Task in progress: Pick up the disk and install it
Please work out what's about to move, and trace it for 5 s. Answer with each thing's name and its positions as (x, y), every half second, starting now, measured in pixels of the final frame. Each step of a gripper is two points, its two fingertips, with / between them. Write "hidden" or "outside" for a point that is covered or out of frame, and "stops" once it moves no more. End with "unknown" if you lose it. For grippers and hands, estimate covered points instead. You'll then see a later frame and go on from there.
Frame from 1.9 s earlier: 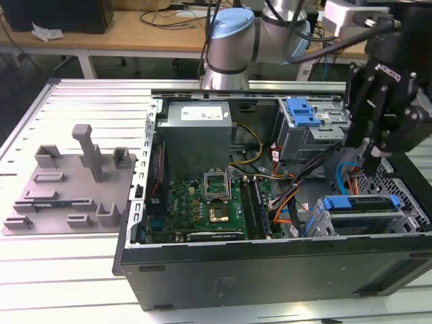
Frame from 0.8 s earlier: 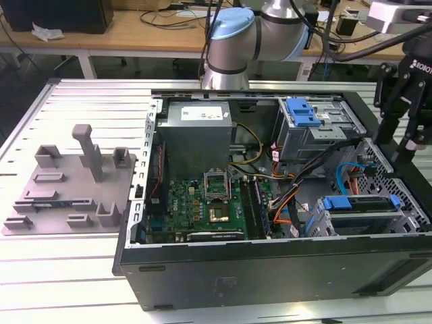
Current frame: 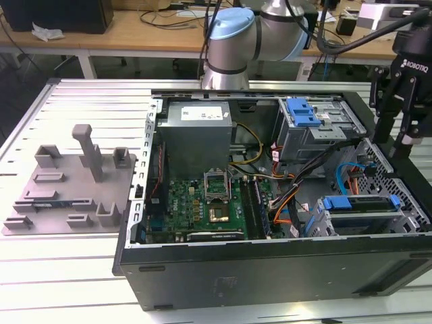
gripper: (380, 141)/(398, 156) (374, 139)/(391, 153) (367, 138)/(381, 150) (369, 142)/(381, 150) (376, 143)/(388, 151) (376, 145)/(389, 153) (376, 145)/(389, 153) (374, 141)/(386, 147) (363, 144)/(372, 150) (362, 147)/(371, 153) (363, 148)/(372, 154)

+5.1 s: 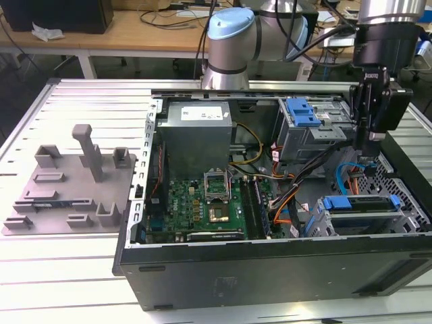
gripper: (363, 148)/(372, 154) (364, 150)/(371, 154) (365, 151)/(370, 154) (365, 153)/(370, 155) (365, 155)/(370, 158) (365, 156)/(370, 159) (365, 156)/(370, 159) (366, 158)/(368, 159) (366, 158)/(368, 159) (369, 158)/(371, 159) (376, 157)/(379, 158)

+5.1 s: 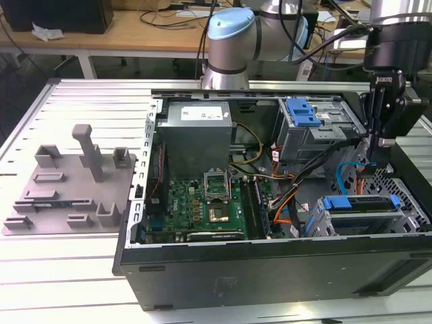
gripper: (378, 159)/(380, 160) (383, 167)/(386, 168) (384, 172)/(387, 174) (380, 174)/(382, 176) (376, 176)/(378, 178) stops

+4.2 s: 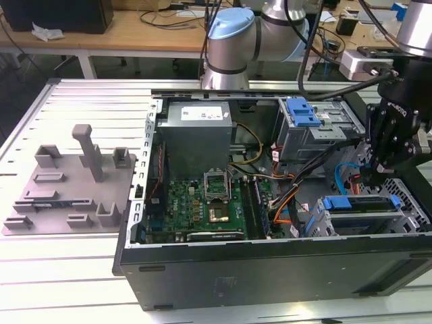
gripper: (374, 177)/(376, 180) (374, 175)/(376, 178) (375, 177)/(377, 180) (379, 179)/(381, 182) (380, 181)/(382, 184) (380, 181)/(382, 184) (380, 181)/(382, 184) (381, 183)/(382, 186) stops

